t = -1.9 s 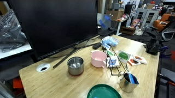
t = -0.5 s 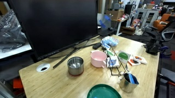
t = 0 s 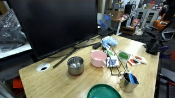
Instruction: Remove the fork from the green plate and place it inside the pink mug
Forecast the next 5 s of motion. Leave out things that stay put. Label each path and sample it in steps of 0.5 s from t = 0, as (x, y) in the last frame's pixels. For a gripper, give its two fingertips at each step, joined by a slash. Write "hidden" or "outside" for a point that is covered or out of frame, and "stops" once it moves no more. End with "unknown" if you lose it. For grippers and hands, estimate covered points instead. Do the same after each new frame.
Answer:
gripper: (164, 21)/outside (140, 37)/(160, 48) (139, 36)/(159, 48) (125, 44)/(140, 58) (110, 65)/(120, 81) (109, 66)/(119, 82) (105, 73)/(111, 90) (103, 82)/outside (104, 83)/outside (106, 90)/outside (101, 91)/outside

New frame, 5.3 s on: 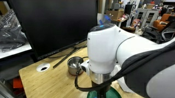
blue-handled fork: (96, 97) (96, 97) (96, 97) (96, 97) (96, 97) (96, 97) (96, 97) hidden hidden (97, 97) (95, 91)
gripper: (99, 92)/outside (98, 92)/outside (99, 92)/outside (101, 93)/outside (100, 92)/outside (100, 94)/outside (100, 96)/outside outside outside (99, 97)/outside (92, 89)/(91, 94)

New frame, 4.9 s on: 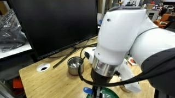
blue-handled fork: (97, 94) (87, 72) (83, 52) (83, 51) (83, 49) (86, 45) (88, 42) (89, 45) (90, 48) (92, 50) (94, 51)
gripper: (93, 91)/(93, 96) (84, 69)/(84, 73) (81, 51)/(81, 54) (81, 48)/(81, 50) (81, 48)/(81, 50) (82, 44)/(81, 46) (87, 40)/(87, 41) (90, 42)/(89, 44) (89, 47)/(88, 49) (91, 49)/(90, 50) (94, 49)/(92, 51)

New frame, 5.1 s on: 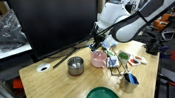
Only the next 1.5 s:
blue-handled fork: (95, 51) (95, 53) (97, 58) (97, 58)
gripper: (94, 49)/(92, 51) (94, 51)/(92, 52) (95, 49)/(91, 53) (94, 45)/(89, 51)

